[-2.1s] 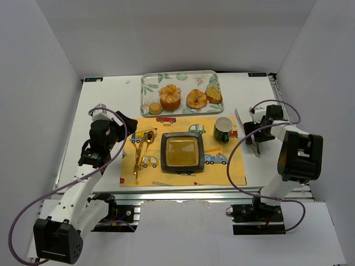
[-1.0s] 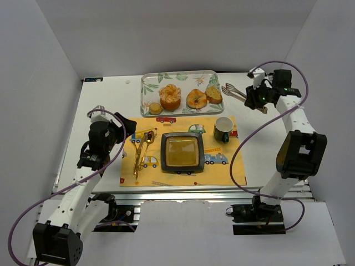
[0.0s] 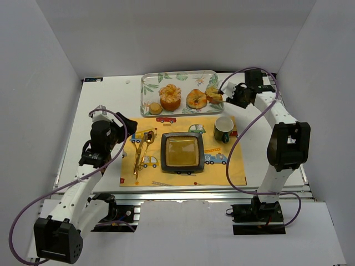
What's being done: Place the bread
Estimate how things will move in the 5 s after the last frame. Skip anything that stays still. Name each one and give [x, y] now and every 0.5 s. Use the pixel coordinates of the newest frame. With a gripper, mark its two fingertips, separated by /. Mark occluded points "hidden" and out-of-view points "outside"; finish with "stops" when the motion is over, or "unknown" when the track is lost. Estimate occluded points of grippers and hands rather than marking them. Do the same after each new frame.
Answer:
metal tongs: [231, 100] [230, 102] [231, 105] [231, 105] [231, 103] [229, 103] [218, 113] [203, 146] [202, 149] [205, 131] [214, 103]
bread slice: [214, 95] [213, 95] [213, 94] [212, 94] [212, 93] [209, 94] [194, 103] [180, 144] [180, 151] stops
robot's right gripper: [237, 104]/[239, 97] [238, 107]/[240, 100] [240, 109]/[241, 101] [241, 105]/[243, 98] [242, 103]/[242, 100] [242, 98]/[243, 96] [232, 120]/[232, 116] [220, 150]/[220, 146] [221, 155]/[220, 147] [217, 137]/[218, 131] [223, 93]/[226, 91]

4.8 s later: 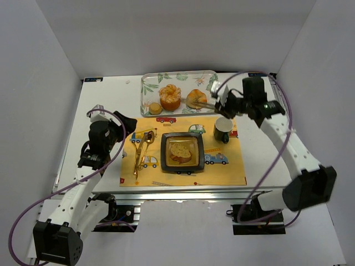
metal tongs: [208, 106] [226, 99] [224, 99] [223, 99] [222, 101] [221, 102] [221, 99] [219, 109] [217, 139] [215, 142] [216, 135]
golden bagel-shaped roll: [196, 99] [196, 99] [196, 99] [196, 99] [196, 98] [196, 98] [193, 97] [186, 109] [182, 144] [182, 149] [183, 149]
robot's left gripper: [123, 127]/[135, 120] [123, 126]/[135, 118] [125, 126]/[136, 119] [125, 127]/[137, 119] [125, 127]/[137, 119] [125, 126]/[137, 118] [125, 126]/[136, 118] [124, 126]/[136, 118] [125, 126]/[136, 118] [124, 125]/[136, 117] [131, 121]/[132, 120]
robot's right gripper: [215, 111]/[216, 107] [227, 103]/[230, 101] [225, 103]/[229, 101] [225, 104]/[230, 101] [224, 107]/[228, 105] [224, 108]/[226, 107] [224, 103]/[226, 102] [222, 115]/[223, 113] [220, 147]/[221, 144] [220, 146]/[222, 139] [220, 126]/[220, 126]

